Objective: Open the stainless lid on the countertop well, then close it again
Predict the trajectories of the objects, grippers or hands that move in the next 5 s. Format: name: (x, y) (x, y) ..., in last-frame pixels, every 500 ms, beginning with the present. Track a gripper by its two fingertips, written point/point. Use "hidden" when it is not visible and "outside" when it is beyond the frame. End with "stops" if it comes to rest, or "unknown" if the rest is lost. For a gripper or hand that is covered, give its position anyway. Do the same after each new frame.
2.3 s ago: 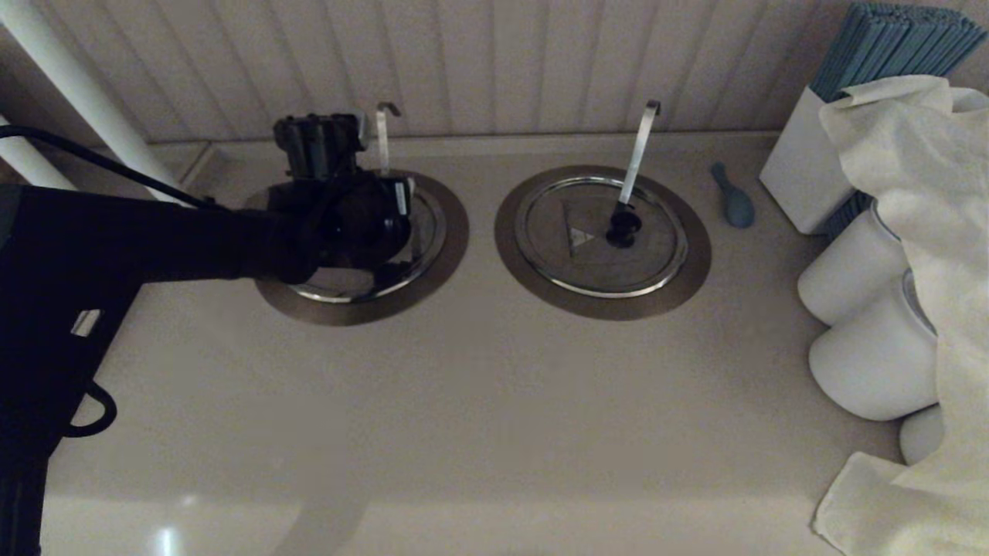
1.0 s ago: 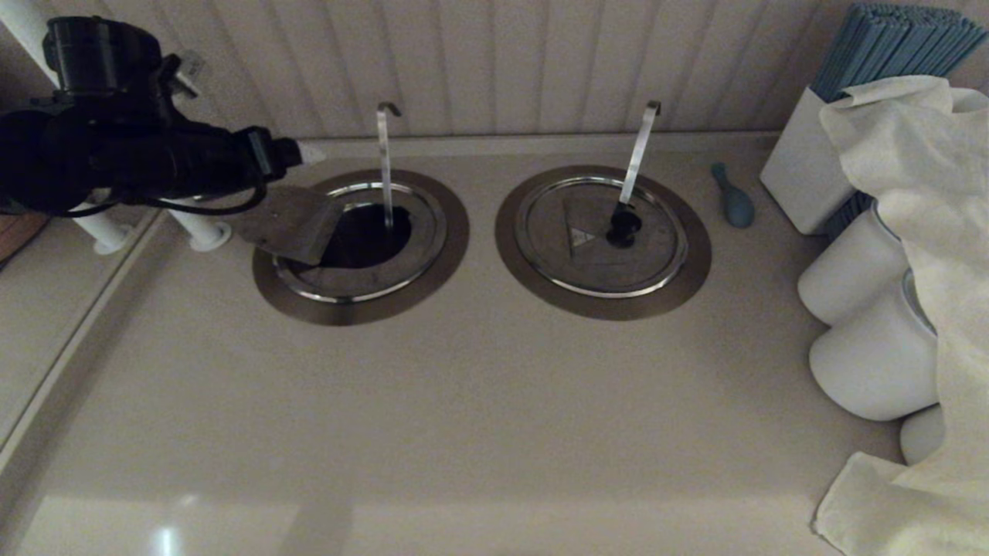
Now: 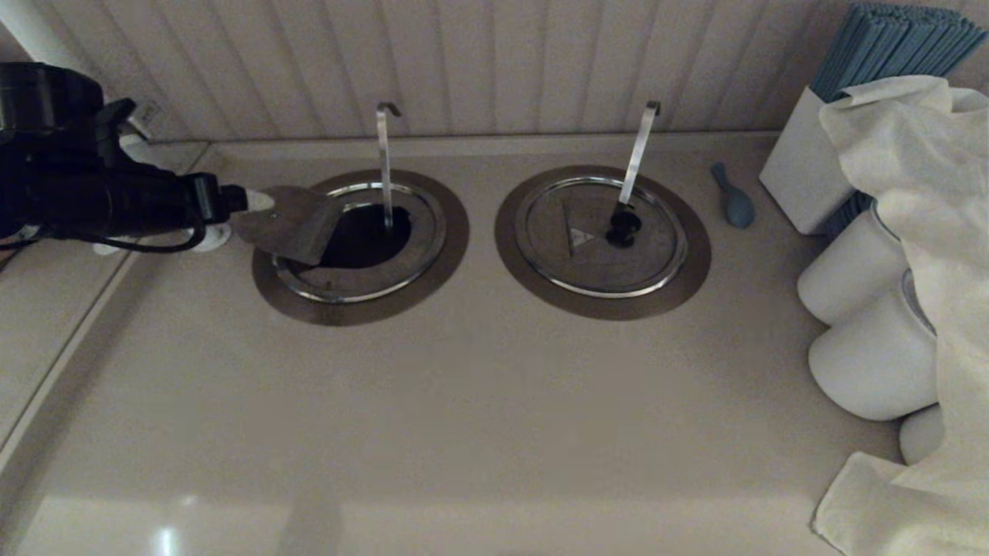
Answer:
robot's left gripper: (192, 217)/(264, 205) (197, 232)/(263, 218) (214, 238)/(276, 224) (230, 238)/(285, 218) (229, 230)/(277, 204) (229, 230)/(277, 205) (235, 233)/(283, 208) (238, 231)/(285, 205) (241, 226)/(287, 199) stops

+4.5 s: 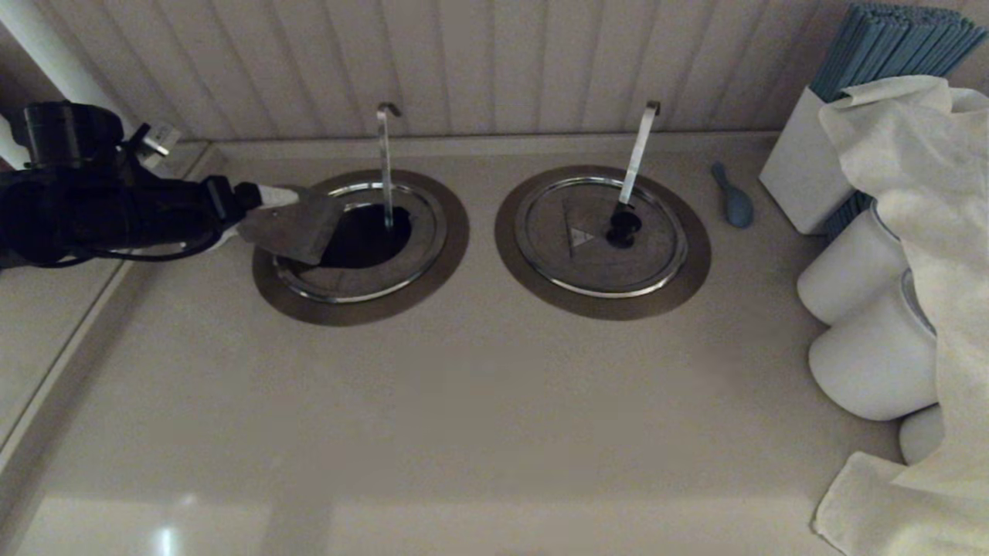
hinged stainless lid with black knob: (291, 224) (292, 222) (294, 220) (296, 217) (299, 215) (302, 213) (309, 211) (318, 210) (336, 213) (362, 227) (368, 230)
robot's left gripper: (246, 225)/(292, 198) (243, 220)/(290, 193) (243, 213)/(291, 185) (253, 208)/(301, 181) (260, 205)/(308, 178) (262, 201)/(310, 173) (275, 204)/(323, 177) (293, 207)/(341, 182) (300, 207)/(349, 183) stops

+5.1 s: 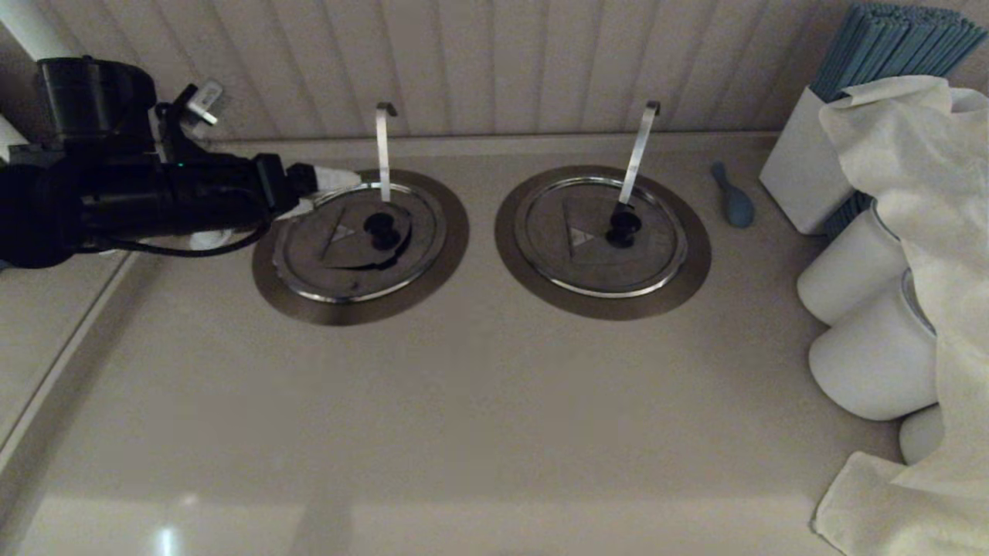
steel ladle with hooked handle: (385, 173) (385, 173) (385, 173) (385, 173) (385, 173) (388, 173) (394, 173) (407, 174) stops
robot's left gripper: (307, 203)/(356, 179) (295, 158)/(355, 139) (358, 135)/(414, 126) (370, 153)/(423, 149) (371, 155)/(424, 150) (382, 158)/(434, 152) (389, 156)/(441, 150) (400, 159)/(453, 153) (381, 156)/(434, 151) (357, 153)/(411, 151) (329, 160)/(387, 156)

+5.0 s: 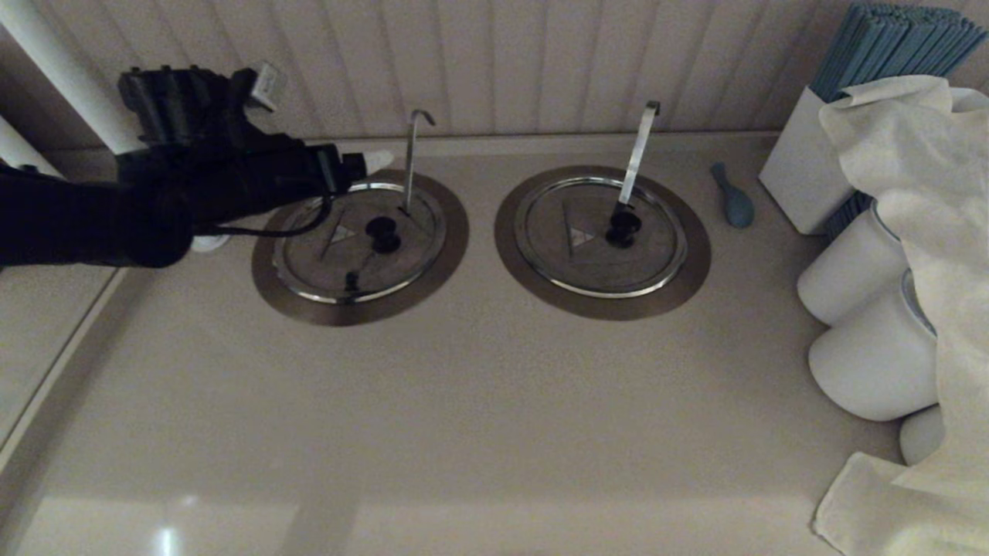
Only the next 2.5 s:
robot's left gripper: (329, 160)/(387, 156) (155, 179)/(205, 173) outside outside outside outside

